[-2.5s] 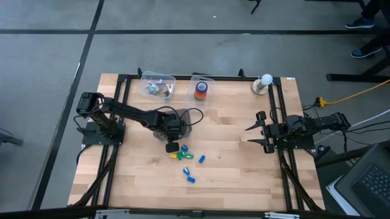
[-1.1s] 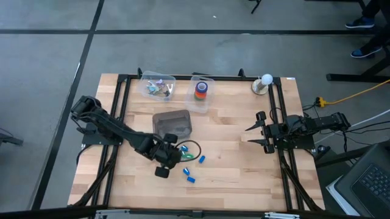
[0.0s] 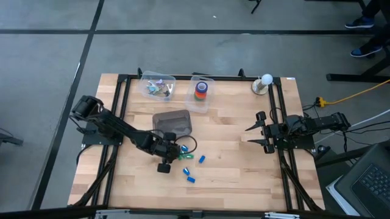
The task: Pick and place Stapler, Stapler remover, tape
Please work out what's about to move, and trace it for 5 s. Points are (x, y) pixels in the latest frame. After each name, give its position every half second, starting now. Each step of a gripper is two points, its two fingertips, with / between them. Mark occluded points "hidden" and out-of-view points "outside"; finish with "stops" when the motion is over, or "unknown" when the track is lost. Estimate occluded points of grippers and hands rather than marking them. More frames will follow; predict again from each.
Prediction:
robot's left gripper: (177, 153)/(176, 158) (176, 154)/(175, 159) (176, 156)/(176, 158) (180, 154)/(180, 157) (181, 146)/(181, 149) (182, 133)/(182, 136) (184, 117)/(185, 120) (186, 117)/(186, 120) (184, 115)/(185, 119) (185, 116)/(185, 121) (188, 131)/(188, 135)

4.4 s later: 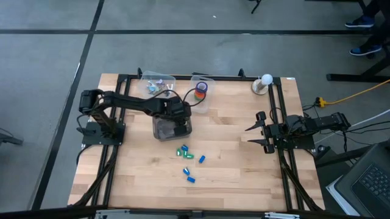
robot's left gripper: (184, 116)/(185, 120) (188, 126)/(188, 131) (186, 146)/(184, 150) (182, 157)/(179, 160) (181, 153)/(177, 158) (178, 151)/(173, 156) (179, 156)/(178, 157) (184, 153)/(183, 155) (181, 140)/(180, 142) (180, 119)/(180, 121) (178, 120)/(179, 122)

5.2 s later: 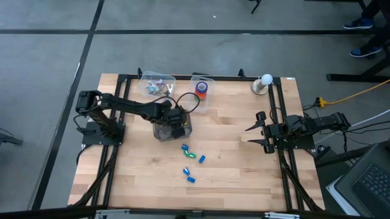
robot's left gripper: (178, 118)/(179, 122) (178, 120)/(181, 125) (192, 132)/(192, 138) (197, 141)/(195, 147) (191, 144)/(190, 150) (187, 145)/(185, 151) (185, 145)/(183, 150) (181, 146)/(181, 149) (188, 144)/(187, 147) (192, 131)/(192, 134) (191, 120)/(191, 123)

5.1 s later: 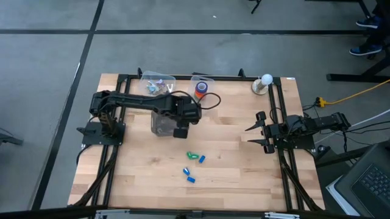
robot's left gripper: (188, 119)/(188, 121) (181, 116)/(180, 119) (179, 119)/(179, 122) (182, 122)/(182, 126) (182, 121)/(183, 127) (183, 123)/(184, 128) (196, 134)/(195, 139) (197, 142)/(194, 147) (196, 146)/(193, 150) (194, 152)/(191, 156) (191, 153)/(187, 157)

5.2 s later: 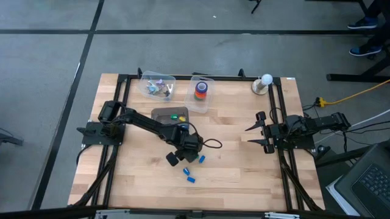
robot's left gripper: (192, 154)/(187, 157) (193, 152)/(187, 157) (190, 155)/(189, 156) (191, 147)/(190, 149) (187, 125)/(187, 128) (184, 105)/(184, 107) (179, 97)/(180, 99) (169, 110)/(170, 112) (169, 115)/(170, 118) (174, 113)/(176, 117) (182, 119)/(183, 124)

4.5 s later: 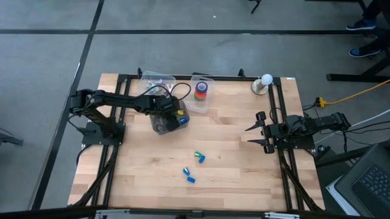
robot's left gripper: (174, 113)/(176, 117) (182, 119)/(183, 124) (193, 133)/(193, 139) (194, 141)/(192, 148) (194, 139)/(193, 147) (200, 144)/(198, 152) (201, 151)/(198, 158) (200, 153)/(197, 160) (197, 157)/(196, 159) (198, 150)/(197, 152) (198, 131)/(198, 133)

